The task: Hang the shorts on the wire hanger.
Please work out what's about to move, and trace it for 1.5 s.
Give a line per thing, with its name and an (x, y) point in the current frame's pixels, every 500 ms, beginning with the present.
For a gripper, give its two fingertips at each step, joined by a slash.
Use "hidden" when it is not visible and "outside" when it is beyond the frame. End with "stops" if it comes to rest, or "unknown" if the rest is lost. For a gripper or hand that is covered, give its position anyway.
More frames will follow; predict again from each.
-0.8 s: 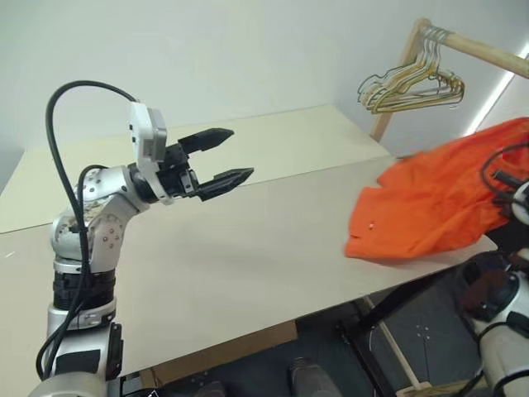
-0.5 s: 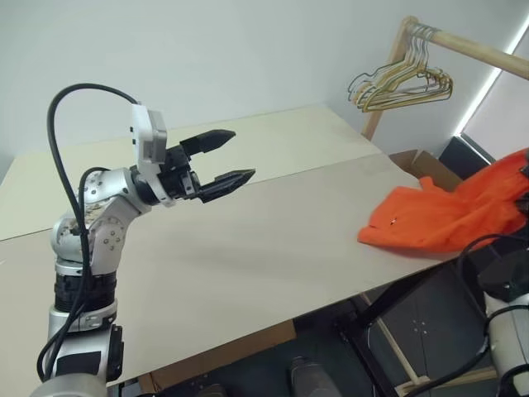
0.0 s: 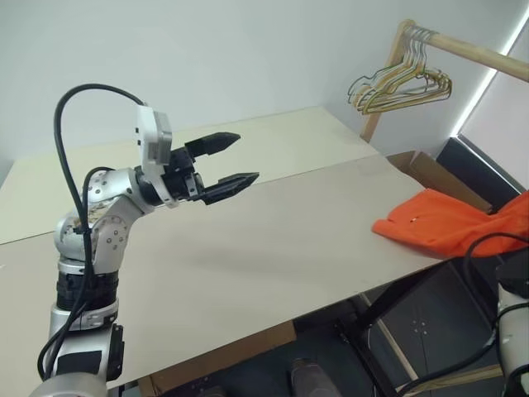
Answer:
orange shorts: (459, 225) (454, 222) (446, 218) (471, 241)
left gripper: (241, 136)/(260, 174) (242, 137)/(260, 175) (230, 154)/(250, 188) (197, 185)/(223, 215)
right gripper: outside outside (461, 98)/(417, 105) (361, 140)/(333, 163)

